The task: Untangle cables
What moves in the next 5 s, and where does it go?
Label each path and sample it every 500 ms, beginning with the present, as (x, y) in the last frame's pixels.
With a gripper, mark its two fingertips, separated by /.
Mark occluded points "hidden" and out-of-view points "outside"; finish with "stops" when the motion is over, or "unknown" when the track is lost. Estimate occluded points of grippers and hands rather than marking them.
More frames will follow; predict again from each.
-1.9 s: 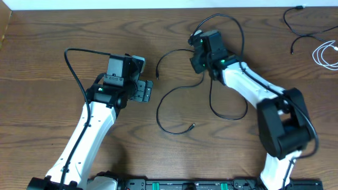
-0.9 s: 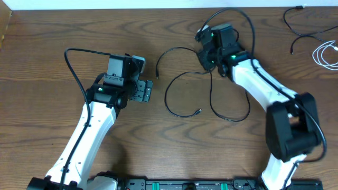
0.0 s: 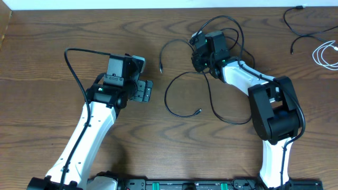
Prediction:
long black cable: (209, 78) (212, 86) (220, 96) (224, 97) (224, 97) (224, 98) (220, 95) (214, 91) (209, 87) (206, 82) (211, 94)
robot's right gripper: (194, 54)/(194, 54) (204, 72)/(204, 72) (222, 69)/(222, 69) (233, 69)/(236, 69) (231, 70)/(243, 71) (229, 83)/(241, 84) (228, 89)/(239, 90) (230, 86)/(230, 86) (215, 69)/(215, 69) (201, 34)/(201, 34) (207, 69)/(207, 69)

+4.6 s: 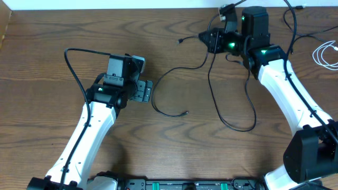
long black cable: (206, 81) (212, 97) (218, 96) (224, 94) (225, 89) (224, 92) (223, 98) (223, 101) (223, 101) stops
robot's right gripper: (200, 36)/(200, 36) (209, 75)/(209, 75) (233, 77)/(233, 77) (231, 58)/(231, 58) (217, 50)/(217, 50) (210, 74)/(210, 74) (213, 106)/(213, 106) (221, 102)/(221, 99) (216, 111)/(219, 100) (215, 120)/(222, 98) (218, 120)/(225, 107)

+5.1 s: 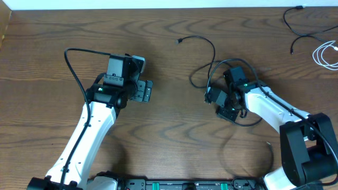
long black cable: (227, 102) (225, 98) (252, 97) (280, 93) (307, 89) (324, 82) (323, 56) (326, 95) (326, 97) (326, 100) (326, 104)
coiled white cable: (325, 55) (325, 55) (325, 55) (327, 56) (330, 56) (331, 57) (331, 59) (332, 64) (332, 62) stops
robot's right gripper: (219, 117)/(223, 108) (222, 112)/(222, 112) (266, 104)/(266, 104) (308, 95)/(308, 95) outside outside outside outside (324, 88)/outside (319, 108)/outside outside

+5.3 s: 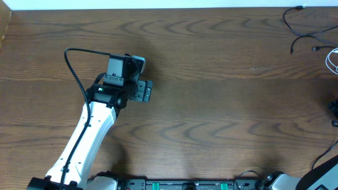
long black cable: (325, 106) (326, 106) (325, 106) (323, 102) (321, 102) (318, 106) stops
robot's left gripper: (128, 80)/(149, 86) (128, 80)/(149, 86) (128, 80)/(149, 86) (128, 80)/(149, 86) (128, 80)/(149, 86) (128, 80)/(149, 86) (128, 80)/(149, 86) (128, 79)/(149, 86) (128, 80)/(149, 86) (128, 80)/(149, 86) (121, 82)/(143, 88)
robot's right gripper: outside outside outside outside outside outside outside (277, 61)/(293, 75) (228, 67)/(247, 74) (224, 68)/(243, 75) (224, 68)/(243, 75)

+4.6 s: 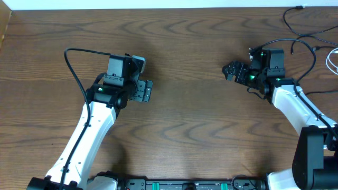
robot's left gripper: (128, 80)/(149, 86) (119, 82)/(141, 88) (117, 82)/(140, 88) (117, 82)/(140, 88) (117, 70)/(141, 76) (114, 66)/(140, 70) (109, 90)/(135, 93) (105, 105)/(130, 106) (101, 107)/(124, 106) stops

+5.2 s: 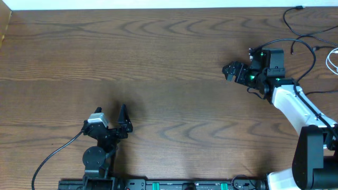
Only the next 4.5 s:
robot's right gripper: (224, 68)/(243, 75) (229, 74)/(250, 82) (225, 81)/(249, 86) (224, 90)/(248, 93) (231, 99)/(256, 100) (238, 104)/(264, 106) (250, 106)/(276, 109) (258, 104)/(287, 107) (257, 104)/(285, 106) (250, 106)/(280, 104)

